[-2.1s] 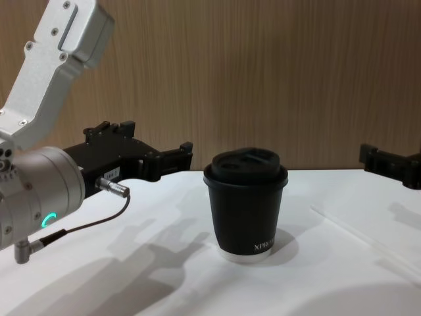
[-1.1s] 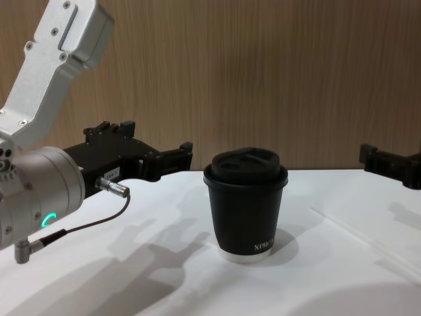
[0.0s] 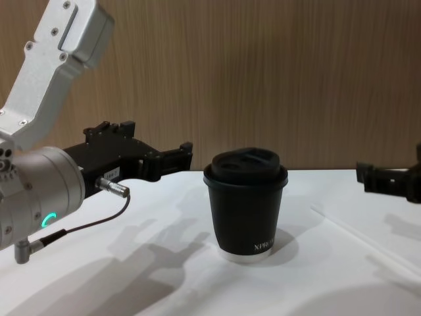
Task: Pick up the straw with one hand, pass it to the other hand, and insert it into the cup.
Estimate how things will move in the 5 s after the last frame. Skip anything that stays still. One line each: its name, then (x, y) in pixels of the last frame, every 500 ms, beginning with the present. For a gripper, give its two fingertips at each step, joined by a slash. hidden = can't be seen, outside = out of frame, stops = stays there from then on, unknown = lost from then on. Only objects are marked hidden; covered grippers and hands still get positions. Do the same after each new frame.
white straw: (370, 242) (370, 242) (370, 242) (370, 242) (370, 242) (370, 242) (370, 242) (370, 242) (369, 243) (369, 243) (377, 216)
right gripper: (360, 172)/(420, 154) (365, 195)/(420, 174) (370, 217)/(420, 194) (371, 232)/(420, 210) (371, 241)/(420, 221) (374, 247)/(416, 231) (377, 251)/(409, 238) (380, 255)/(401, 246) (385, 255)/(396, 251) (389, 254)/(395, 251) (398, 228)/(403, 225)

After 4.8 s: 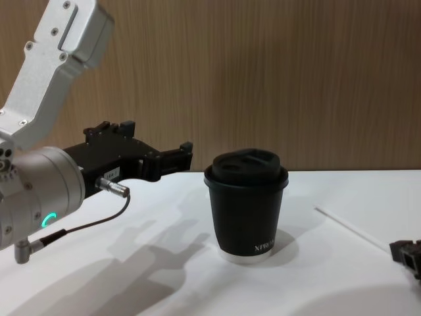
white straw: (373, 242) (384, 178) (387, 106) (371, 34) (381, 15) (363, 7) (339, 3) (326, 3) (322, 4) stops
left gripper: (188, 152)/(130, 128) (188, 152)/(130, 128) (188, 152)/(130, 128) (188, 152)/(130, 128) (188, 152)/(130, 128) (188, 152)/(130, 128) (188, 148)/(131, 126) (193, 122)/(135, 108) (203, 69)/(146, 71) (207, 0)/(142, 13) outside
right gripper: (393, 252)/(399, 250) (404, 191)/(410, 189) (407, 122)/(412, 119) (385, 46)/(390, 44) (370, 6)/(375, 6) outside outside outside outside outside outside

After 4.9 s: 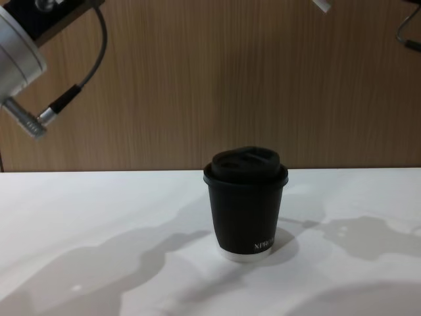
white straw: (321, 4) (321, 4) (321, 4) (321, 4) (321, 4) (321, 4) (321, 4) (321, 4) (321, 4) (310, 5) (282, 9)

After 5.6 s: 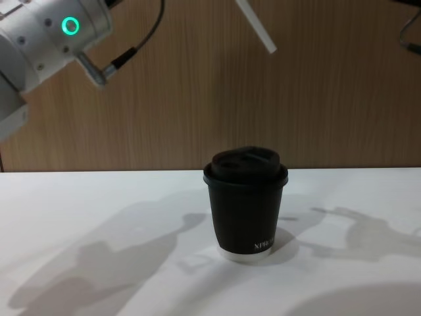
white straw: (249, 14) (223, 30) (197, 46) (192, 64) (195, 74) (202, 78) (209, 82) (213, 84) (215, 86) (217, 89) (211, 94)
left gripper: outside outside (191, 0)/(184, 0) (193, 1)/(187, 1) (197, 14)/(192, 13) (206, 18)/(200, 18) (214, 23)/(209, 22) (218, 25)/(213, 24) (222, 26)/(216, 26) (226, 36)/(221, 35) (239, 57)/(224, 54)

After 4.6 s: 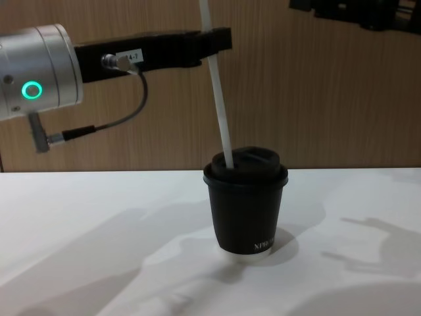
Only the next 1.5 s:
white straw: (217, 90) (210, 95) (209, 123) (209, 134)
left gripper: (228, 39)/(222, 38) (242, 62)/(224, 59) (238, 91)/(201, 83) (223, 112)/(178, 104)

